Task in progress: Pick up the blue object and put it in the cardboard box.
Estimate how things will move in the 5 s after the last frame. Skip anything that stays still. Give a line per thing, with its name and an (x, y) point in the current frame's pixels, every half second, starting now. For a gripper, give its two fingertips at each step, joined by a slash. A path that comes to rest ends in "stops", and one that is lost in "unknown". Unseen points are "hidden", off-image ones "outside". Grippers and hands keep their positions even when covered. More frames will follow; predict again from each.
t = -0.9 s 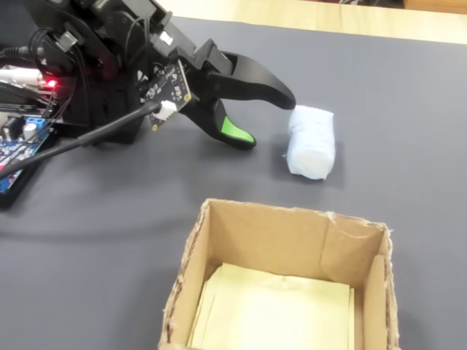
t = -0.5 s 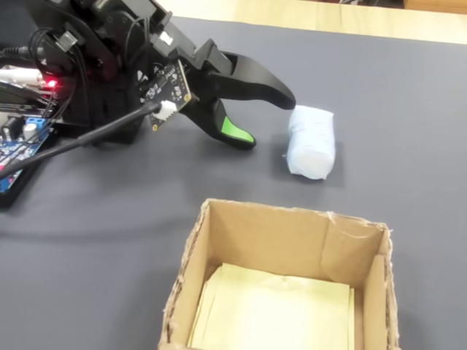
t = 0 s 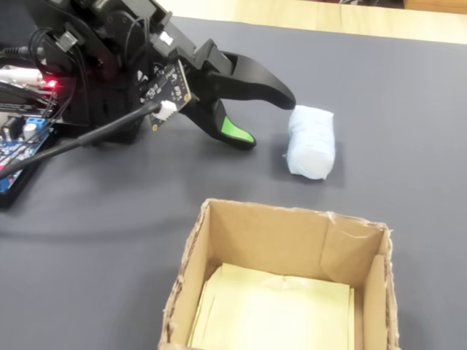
light blue roll: (312, 142) (312, 142) (312, 142) (312, 142) (312, 143) (316, 142) (319, 124) (336, 102) (321, 142) (289, 253) (273, 335)
black robot gripper: (253, 145)/(293, 106) (253, 145)/(293, 107) (241, 134)/(293, 108) (265, 128)/(325, 108) (278, 147)/(337, 137) (295, 152)/(345, 145) (297, 138)/(346, 120) (305, 122)/(361, 91) (295, 158)/(340, 142) (285, 211)/(310, 205) (306, 212)/(329, 185)

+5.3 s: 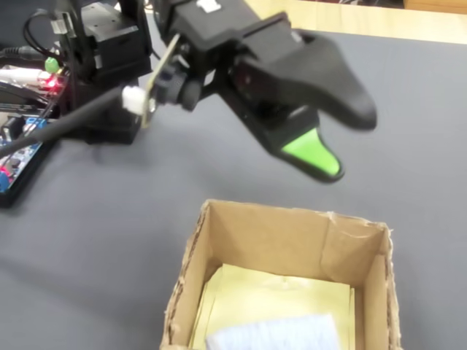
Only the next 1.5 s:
black robot gripper: (339, 176)/(371, 125) (336, 102)/(365, 34) (286, 126)/(317, 76) (253, 148)/(292, 111)

